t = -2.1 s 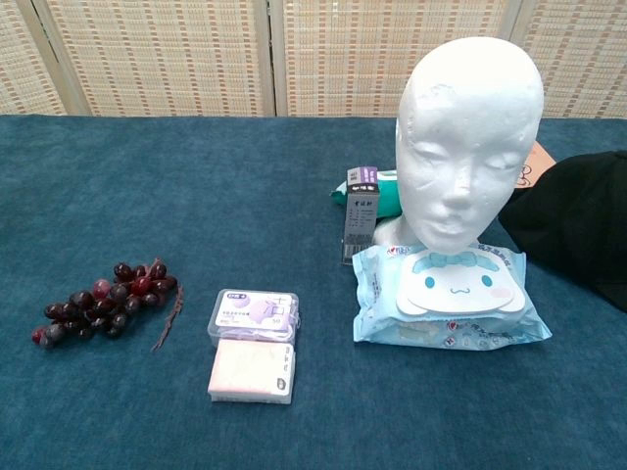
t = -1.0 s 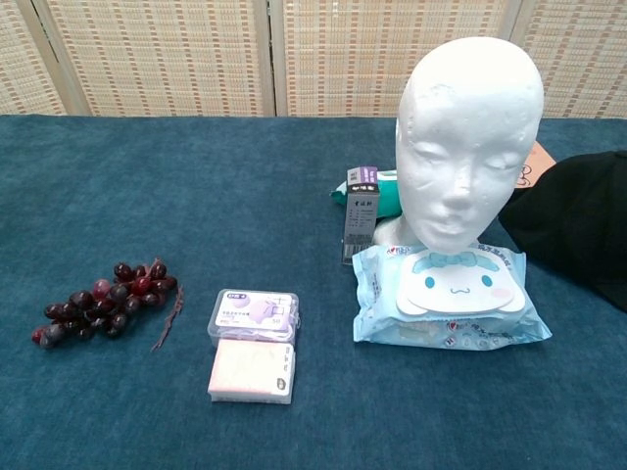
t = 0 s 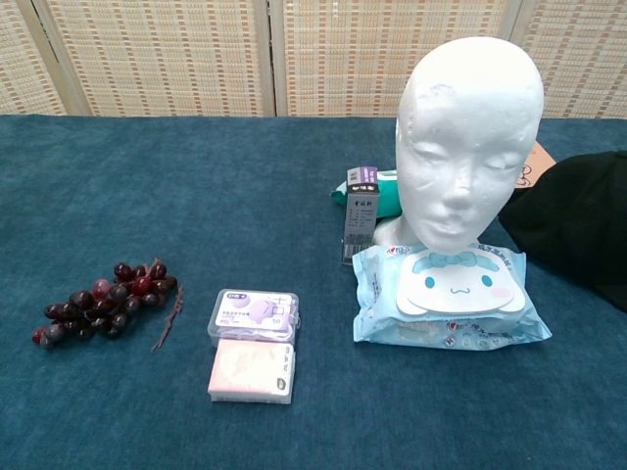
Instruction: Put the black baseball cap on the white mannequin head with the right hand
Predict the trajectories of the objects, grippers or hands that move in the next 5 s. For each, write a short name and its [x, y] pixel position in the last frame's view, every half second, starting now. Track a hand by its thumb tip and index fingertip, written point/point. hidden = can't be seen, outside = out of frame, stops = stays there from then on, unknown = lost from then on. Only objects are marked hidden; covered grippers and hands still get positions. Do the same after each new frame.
black baseball cap: [596, 228] [596, 228] [596, 228] [596, 228] [595, 215] [594, 193] [585, 157] [582, 151] [578, 145] [576, 141] [575, 137]

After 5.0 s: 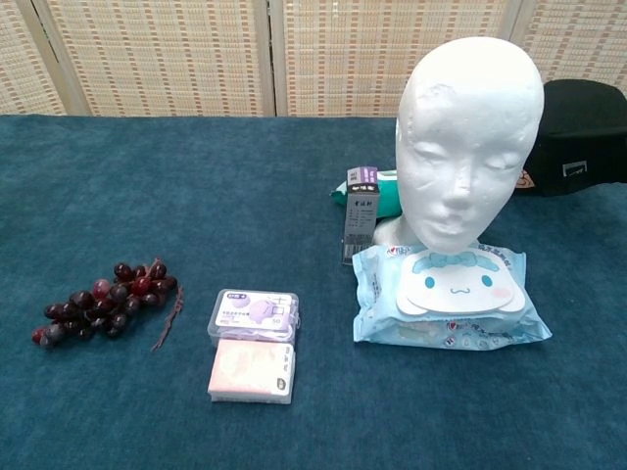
black baseball cap: [575, 137] [574, 127] [568, 87] [521, 49] [483, 41] [486, 55] [487, 81] [485, 108] [483, 120] [481, 128] [480, 133]
five-fingered robot hand: outside outside outside outside outside outside [581, 72]/[586, 50] [565, 151]/[570, 131] [556, 191]/[560, 172] [547, 223]/[543, 189] [556, 257]/[514, 160]

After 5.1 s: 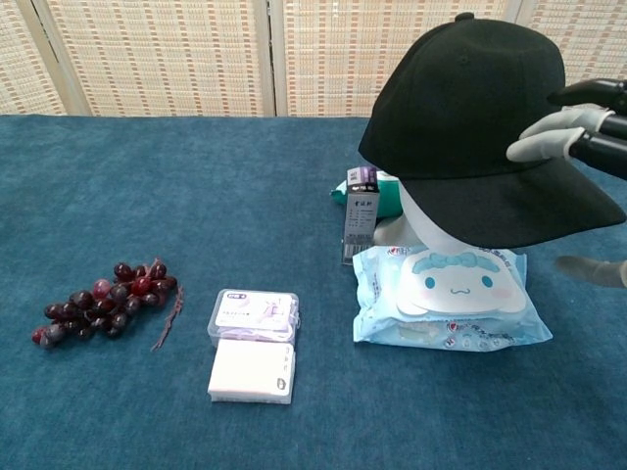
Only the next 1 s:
five-fingered robot hand: [557, 263]/[508, 154] [602, 242]/[562, 123] outside

